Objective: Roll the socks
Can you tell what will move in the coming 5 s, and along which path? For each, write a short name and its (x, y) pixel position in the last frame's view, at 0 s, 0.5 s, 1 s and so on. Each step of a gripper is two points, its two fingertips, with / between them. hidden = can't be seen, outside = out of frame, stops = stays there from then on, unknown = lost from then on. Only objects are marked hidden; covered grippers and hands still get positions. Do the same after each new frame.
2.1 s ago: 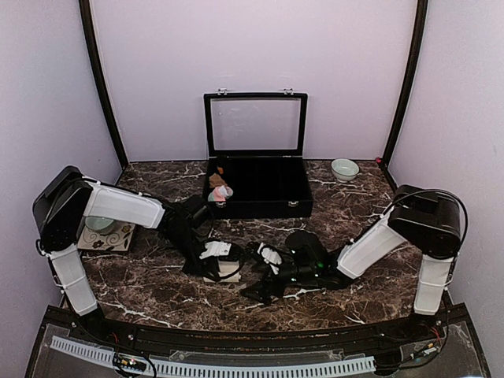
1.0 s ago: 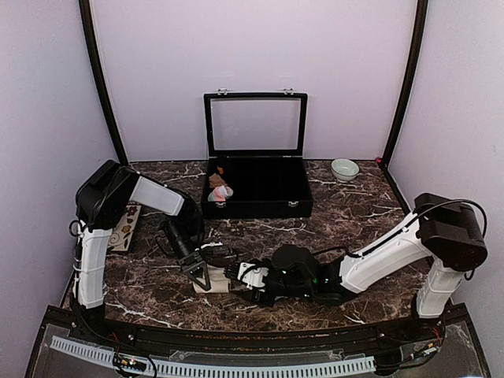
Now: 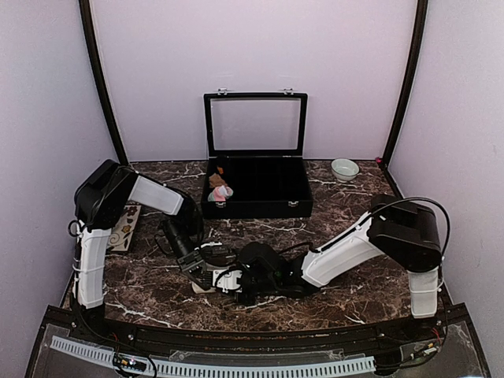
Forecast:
cream and brown socks: (209, 281) (211, 281) (211, 278) (211, 278) hidden hidden hidden (228, 249) (224, 253) (220, 256) (216, 249)
robot's left gripper: (206, 289)/(206, 289) (183, 237)/(187, 262) (181, 247)/(180, 266) (207, 277)/(201, 292) (212, 277)/(208, 288) (213, 280)/(212, 283) (215, 259)/(215, 262) (218, 238)/(218, 241) (210, 241)/(209, 244) (206, 248)/(203, 251) (205, 223)/(202, 239)
robot's right gripper: (218, 289)/(218, 284) (219, 290)/(220, 287) (220, 289)/(221, 287) (221, 289)/(222, 288) (222, 288)/(222, 287) (225, 289)/(228, 286) (242, 272)/(259, 256) (259, 205)/(283, 191) (221, 248)/(223, 233) (215, 249)/(215, 247) (209, 231)/(210, 230)

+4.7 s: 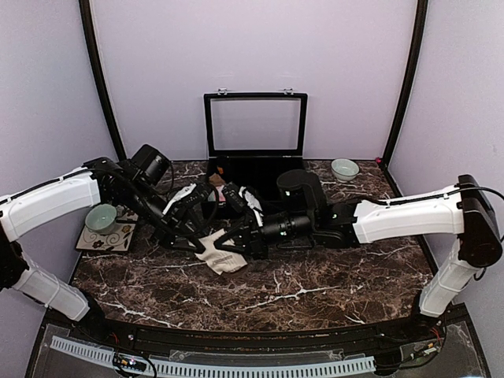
cream and brown socks: (220, 252) (211, 246) (202, 239) (204, 236) (206, 235) (208, 238) (206, 254) (205, 252) (204, 241) (202, 230) (202, 227)
robot's left gripper: (208, 239)/(203, 250) (202, 219)/(202, 234) (198, 225)/(198, 240) (198, 223)/(198, 234) (198, 221)/(198, 231) (207, 235)/(206, 237) (202, 249)/(200, 252) (202, 248)/(199, 251) (204, 242)/(202, 247) (203, 228)/(203, 237) (198, 219)/(199, 222)
robot's right gripper: (216, 245)/(216, 244) (204, 229)/(205, 228) (195, 232)/(197, 231) (196, 227)/(197, 227) (197, 227)/(199, 227) (209, 226)/(216, 219) (204, 237)/(205, 225) (201, 243)/(201, 232) (201, 233)/(201, 232) (199, 219)/(200, 219) (196, 213)/(198, 213)

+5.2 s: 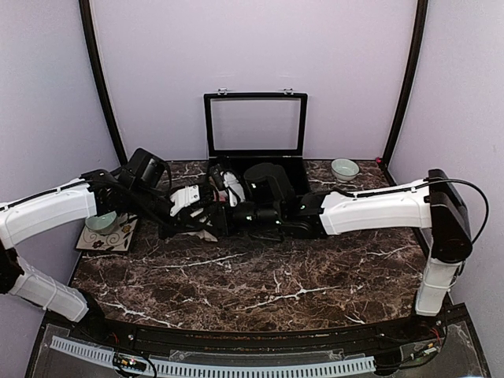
cream and brown socks: (202, 226) (203, 237) (204, 238) (205, 229) (200, 220) (199, 230) (195, 235) (195, 230) (197, 226) (194, 219) (193, 227)
robot's left gripper: (201, 224)/(201, 228) (206, 243)/(204, 246) (199, 249)/(197, 252) (205, 228)/(205, 235) (202, 219)/(203, 228) (202, 231)/(202, 234) (198, 245)/(195, 248) (199, 241)/(196, 244) (203, 221)/(202, 234) (200, 220)/(201, 226) (201, 226)/(201, 230)
robot's right gripper: (194, 221)/(206, 216) (204, 229)/(208, 220) (195, 232)/(195, 229) (202, 220)/(203, 220) (195, 211)/(196, 211) (192, 218)/(201, 213) (192, 224)/(193, 217) (191, 222)/(191, 221) (203, 217)/(204, 217) (192, 212)/(193, 211) (190, 213)/(201, 208)

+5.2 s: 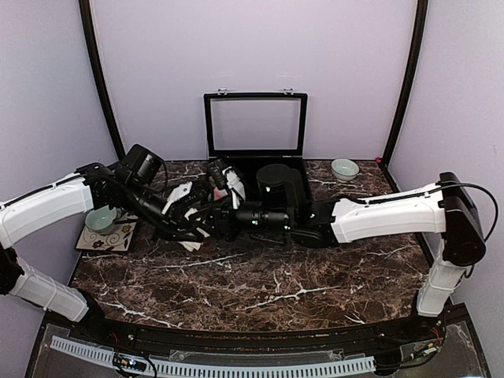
cream and brown socks: (193, 231) (187, 236) (184, 238) (187, 234) (187, 218) (187, 217) (181, 225) (178, 227) (175, 229) (171, 234) (175, 230)
robot's left gripper: (204, 235)/(203, 239) (197, 244)/(193, 247) (196, 246)/(192, 249) (195, 244)/(190, 249) (201, 216)/(202, 227) (195, 210)/(196, 214) (199, 241)/(197, 245) (190, 243)/(185, 248) (190, 243)/(188, 246) (185, 249)/(182, 251) (187, 244)/(184, 247)
robot's right gripper: (191, 217)/(199, 211) (188, 222)/(188, 221) (184, 231)/(185, 219) (181, 223)/(181, 223) (189, 206)/(190, 206) (189, 202)/(190, 202) (180, 222)/(187, 210) (172, 217)/(172, 217) (171, 224)/(175, 210) (166, 227)/(167, 213) (168, 217)/(168, 217)

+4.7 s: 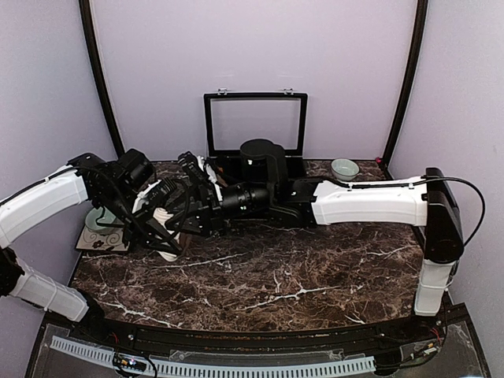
cream and brown socks: (169, 235) (179, 227) (184, 219) (183, 220) (182, 231) (177, 233) (179, 229) (189, 217) (187, 221) (184, 234) (180, 239)
robot's left gripper: (185, 249)/(182, 251) (193, 239)/(188, 245) (197, 213)/(199, 221) (194, 212)/(195, 217) (197, 237)/(194, 240) (191, 240)/(187, 244) (201, 232)/(193, 243) (196, 212)/(199, 221) (200, 227)/(200, 230) (194, 240)/(191, 243) (192, 245)/(189, 248)
robot's right gripper: (165, 226)/(165, 214) (172, 217)/(172, 217) (191, 204)/(191, 204) (189, 203)/(191, 203) (189, 218)/(194, 203) (173, 222)/(172, 205) (173, 213)/(173, 213) (189, 202)/(189, 201) (189, 211)/(201, 203) (180, 218)/(181, 199) (169, 217)/(169, 217)

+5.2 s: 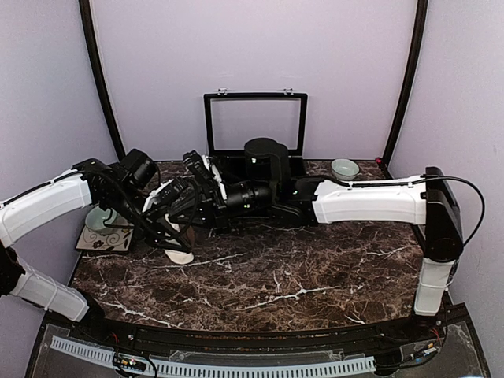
cream and brown socks: (180, 239) (232, 192) (245, 172) (244, 164) (244, 159) (246, 164) (247, 164) (249, 165) (246, 164) stops
robot's left gripper: (193, 245)/(189, 249) (181, 215)/(186, 233) (174, 226)/(182, 238) (175, 230)/(182, 241) (177, 230)/(183, 240) (177, 229)/(183, 238) (177, 229)/(183, 237) (178, 211)/(186, 218) (177, 215)/(184, 221) (176, 214)/(183, 221) (164, 207)/(173, 214)
robot's right gripper: (170, 219)/(170, 218) (228, 173)/(229, 173) (243, 159)/(243, 158) (246, 147)/(246, 147) (244, 148)/(244, 148) (240, 163)/(241, 163) (244, 151)/(245, 151) (247, 154)/(248, 154) (237, 162)/(237, 162) (236, 169)/(246, 158) (235, 155)/(256, 138)

